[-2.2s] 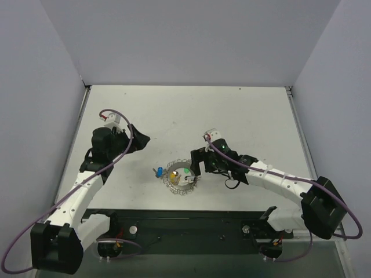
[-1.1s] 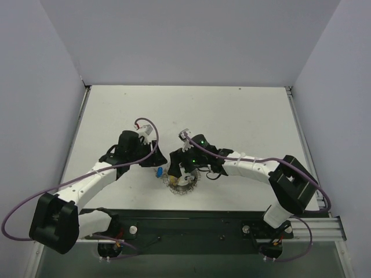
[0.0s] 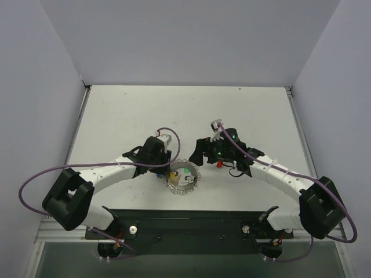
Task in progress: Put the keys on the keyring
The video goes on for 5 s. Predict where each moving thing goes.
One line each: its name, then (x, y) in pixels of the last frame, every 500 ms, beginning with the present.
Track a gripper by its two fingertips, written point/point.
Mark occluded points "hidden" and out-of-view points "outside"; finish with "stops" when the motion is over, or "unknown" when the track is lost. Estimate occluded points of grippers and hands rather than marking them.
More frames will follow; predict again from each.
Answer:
large metal keyring with small loops and keys: (181, 177) (181, 177) (180, 168) (179, 160) (180, 165) (182, 169) (190, 166) (192, 176) (188, 175) (186, 171) (189, 170)
robot's left gripper: (162, 169)/(170, 170) (164, 168)/(170, 169) (168, 166)/(168, 166) (173, 153)/(173, 153) (179, 149)/(179, 149) (186, 151)/(186, 151) (188, 152)/(188, 152) (189, 153)/(189, 153) (190, 144)/(190, 156) (181, 137)/(183, 155) (183, 141)/(184, 155)
robot's right gripper: (191, 159)/(203, 154) (191, 159)/(203, 154) (193, 160)/(205, 155) (195, 159)/(207, 153) (197, 151)/(206, 139) (195, 157)/(197, 149) (192, 157)/(193, 150) (189, 156)/(190, 153) (189, 157)/(189, 157) (190, 156)/(190, 156) (191, 158)/(191, 158)

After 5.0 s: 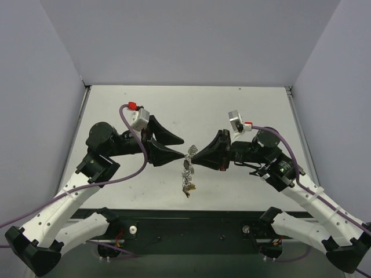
robot's left gripper: (183, 141)/(184, 155) (187, 146)/(186, 155) (188, 157)/(188, 164) (189, 156)/(189, 163) (188, 153)/(188, 160) (189, 155)/(190, 162) (190, 160)/(190, 160) (193, 162)/(193, 162) (193, 159)/(193, 159) (188, 151)/(188, 151) (190, 152)/(190, 152)
robot's right gripper: (191, 159)/(191, 159) (192, 162)/(192, 162) (190, 161)/(190, 161) (190, 161)/(190, 161) (190, 161)/(190, 161) (190, 161)/(190, 161) (190, 161)/(190, 161) (193, 160)/(195, 150) (202, 156)/(210, 138) (200, 159)/(204, 142) (197, 155)/(199, 142)

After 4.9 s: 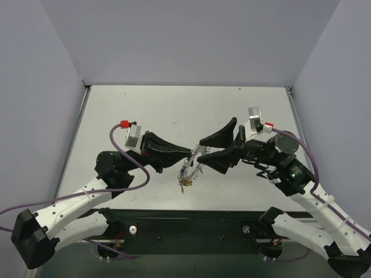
large metal keyring with small loops and keys: (192, 166) (190, 171) (193, 169) (194, 175) (198, 187) (199, 187) (200, 166) (197, 165) (199, 168) stops
robot's left gripper: (190, 151)/(190, 152) (191, 152)/(191, 152) (193, 150)/(193, 150) (172, 132)/(177, 157) (175, 136)/(182, 156) (181, 142)/(185, 160) (180, 133)/(186, 149) (187, 144)/(185, 157) (190, 149)/(188, 161) (197, 149)/(195, 159) (200, 150)/(198, 158)
robot's right gripper: (198, 156)/(199, 142) (195, 153)/(196, 146) (194, 151)/(194, 151) (196, 158)/(196, 158) (199, 174)/(199, 174) (199, 176)/(199, 176) (200, 150)/(200, 150) (203, 147)/(203, 147) (204, 154)/(204, 154) stops

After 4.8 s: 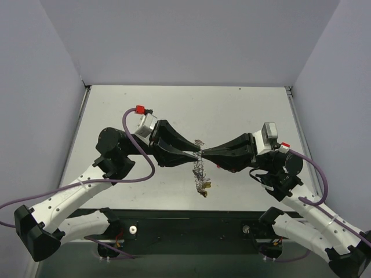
large metal keyring with small loops and keys: (201, 167) (202, 166) (202, 167) (200, 161) (190, 159) (195, 168) (196, 166) (192, 169) (193, 166) stops
robot's left gripper: (199, 149)/(197, 158) (201, 150)/(201, 154) (202, 150)/(202, 150) (201, 146)/(201, 146) (192, 145)/(192, 145) (193, 153)/(193, 153) (194, 155)/(194, 155) (193, 155)/(193, 155) (185, 140)/(190, 157) (187, 138)/(189, 148) (194, 144)/(194, 152)
robot's right gripper: (203, 153)/(203, 153) (204, 152)/(204, 152) (205, 151)/(205, 151) (209, 165)/(214, 138) (204, 159)/(212, 136) (196, 151)/(198, 146) (195, 154)/(195, 152) stops

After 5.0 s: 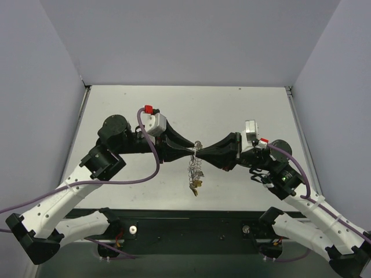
large metal keyring with small loops and keys: (196, 166) (194, 166) (194, 165) (193, 164) (188, 159) (186, 155) (176, 153) (174, 154) (174, 156) (173, 157) (176, 158)
key with red tag: hidden hidden (221, 163) (221, 163) (221, 163) (221, 163) (221, 163) (221, 163) (220, 163) (215, 164) (213, 161)
robot's left gripper: (194, 145)/(194, 152) (195, 147)/(195, 152) (196, 151)/(196, 151) (192, 148)/(192, 148) (187, 147)/(187, 147) (182, 142)/(182, 142) (174, 139)/(174, 139) (174, 141)/(174, 141) (173, 142)/(173, 142) stops
robot's right gripper: (197, 152)/(197, 152) (197, 152)/(197, 152) (197, 151)/(197, 151) (213, 156)/(226, 134) (215, 140)/(232, 133) (223, 153)/(236, 159) (219, 160)/(230, 163) (219, 165)/(226, 168) (219, 166)/(223, 168) (219, 165)/(219, 165) (218, 160)/(218, 160)

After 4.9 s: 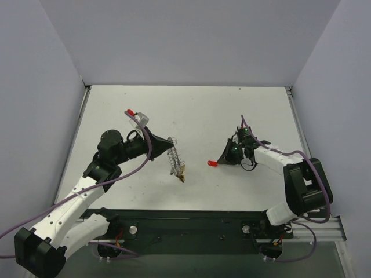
large metal keyring with small loops and keys: (176, 159) (177, 156) (176, 163) (175, 170) (177, 169) (178, 169) (176, 169) (178, 169) (181, 170) stops
key with red tag: (214, 163) (211, 152) (209, 157) (207, 161) (206, 163) (207, 163) (216, 156) (209, 156) (202, 159) (197, 162) (191, 166)
robot's left gripper: (172, 143)/(172, 143) (171, 143)/(171, 143) (171, 147)/(171, 147) (174, 154)/(174, 154) (174, 156)/(174, 156) (174, 155)/(174, 155) (174, 153)/(174, 153) (174, 153)/(174, 153) (179, 156)/(179, 156) (180, 155)/(180, 155) (181, 158)/(181, 158)
robot's right gripper: (218, 162)/(218, 162) (214, 149)/(214, 149) (209, 148)/(209, 148) (209, 154)/(209, 154) (206, 158)/(206, 158) (209, 155)/(209, 155) (217, 145)/(217, 145) (211, 149)/(211, 149) (204, 151)/(204, 151) (196, 156)/(196, 156) (192, 160)/(192, 160)

